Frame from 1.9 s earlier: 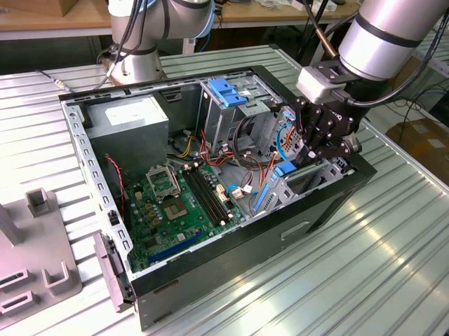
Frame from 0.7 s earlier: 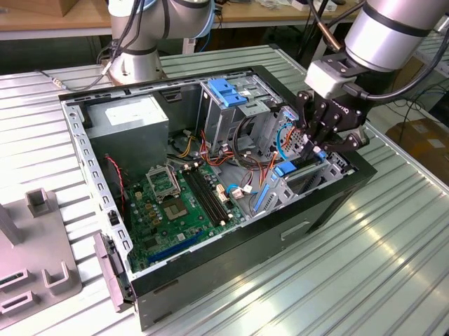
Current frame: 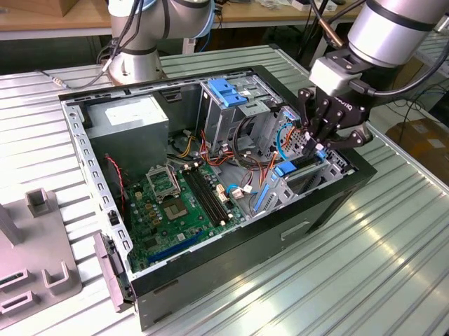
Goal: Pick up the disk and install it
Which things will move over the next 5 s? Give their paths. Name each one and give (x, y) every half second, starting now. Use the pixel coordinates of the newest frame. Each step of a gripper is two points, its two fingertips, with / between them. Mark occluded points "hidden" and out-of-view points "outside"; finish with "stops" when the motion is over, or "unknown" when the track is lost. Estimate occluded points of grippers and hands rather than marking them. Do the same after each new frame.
multicoloured SATA power cable: (294, 135) (294, 135) (295, 134) (297, 133) (298, 131) stops
gripper: (310, 152)/(310, 152) (311, 151)/(311, 151) (313, 150)/(313, 151) (315, 149)/(316, 149) (321, 145)/(321, 145) (323, 142)/(323, 142) (324, 140)/(324, 140) (324, 139)/(325, 139) (325, 139)/(325, 139) (326, 138)/(327, 138) (329, 135)/(329, 136)

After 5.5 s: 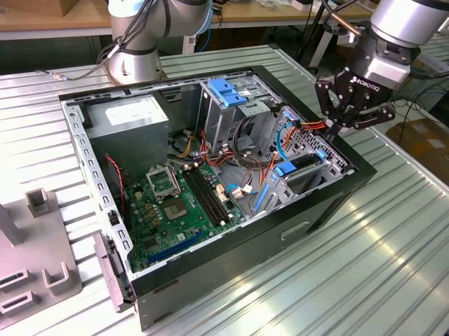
gripper: (329, 135)/(330, 136) (330, 135)/(330, 135) (331, 135)/(332, 135) (333, 133)/(333, 133) (330, 129)/(331, 129) (329, 127)/(329, 127) (329, 127)/(329, 127) (328, 123)/(329, 123) (325, 119)/(328, 119) (322, 117)/(329, 118) (322, 118)/(328, 119)

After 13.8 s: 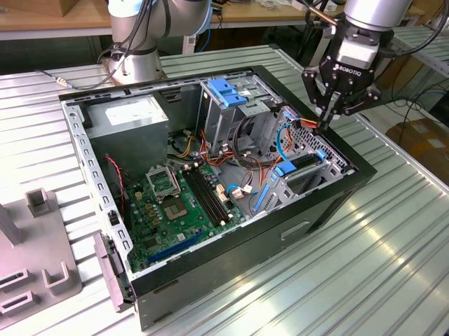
gripper: (321, 124)/(324, 125) (321, 124)/(324, 125) (320, 124)/(324, 126) (319, 125)/(322, 127) (315, 127)/(318, 128) (315, 127)/(318, 129) (316, 129)/(319, 131) (314, 130)/(317, 132) (313, 131)/(316, 133) (312, 132)/(315, 134) (315, 135)/(318, 137)

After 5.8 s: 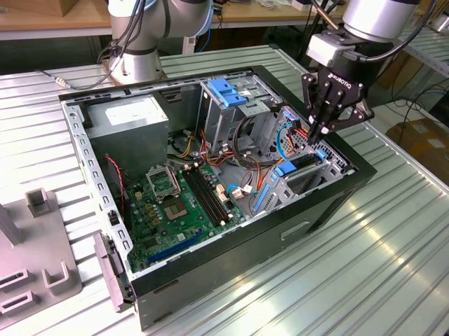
gripper: (314, 136)/(317, 138) (316, 139)/(318, 141) (316, 140)/(319, 142) (317, 142)/(320, 145) (316, 142)/(319, 145) (316, 142)/(319, 145) (313, 145)/(316, 147) stops

